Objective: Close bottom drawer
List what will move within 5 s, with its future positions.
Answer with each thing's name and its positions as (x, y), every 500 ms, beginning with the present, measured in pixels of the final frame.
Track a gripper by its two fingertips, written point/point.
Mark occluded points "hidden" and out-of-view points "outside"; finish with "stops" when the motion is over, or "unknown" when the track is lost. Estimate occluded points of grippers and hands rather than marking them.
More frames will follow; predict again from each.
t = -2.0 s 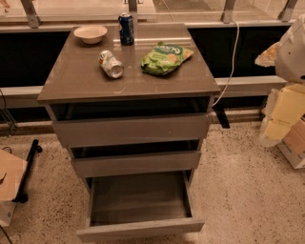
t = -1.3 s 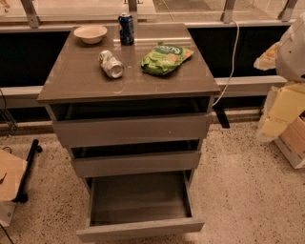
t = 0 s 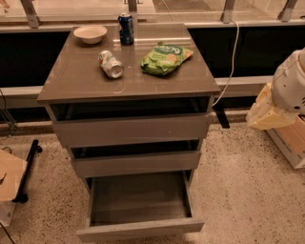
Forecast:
robot gripper with yellow fingers: (247, 118)/(249, 124) (236, 144)/(237, 150) (225, 163)/(227, 169) (218, 176)/(220, 182) (213, 187)/(215, 192) (205, 196)/(206, 202) (199, 202)/(201, 207) (193, 208)/(195, 214) (188, 215)/(190, 220) (185, 226)/(186, 231) (182, 230)/(183, 234)

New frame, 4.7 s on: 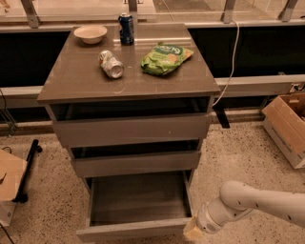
gray wooden drawer: (140, 205) (140, 205) (140, 205) (140, 205) (140, 205) (140, 200) (140, 198) (139, 195) (139, 190) (139, 184) (139, 181)
robot gripper with yellow fingers: (184, 230)/(185, 235) (180, 229)/(182, 234) (177, 228)/(178, 233) (173, 228)/(175, 232) (171, 230)/(172, 234) (169, 229)/(171, 233) (166, 227)/(168, 231) (164, 223)/(166, 227) (162, 214)/(163, 218) (158, 210)/(160, 214) (157, 209)/(158, 213)

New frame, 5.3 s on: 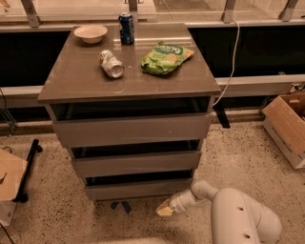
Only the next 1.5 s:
robot gripper with yellow fingers: (157, 209)/(158, 213) (159, 197)/(155, 221) (161, 191)/(154, 221) (162, 188)/(155, 218)

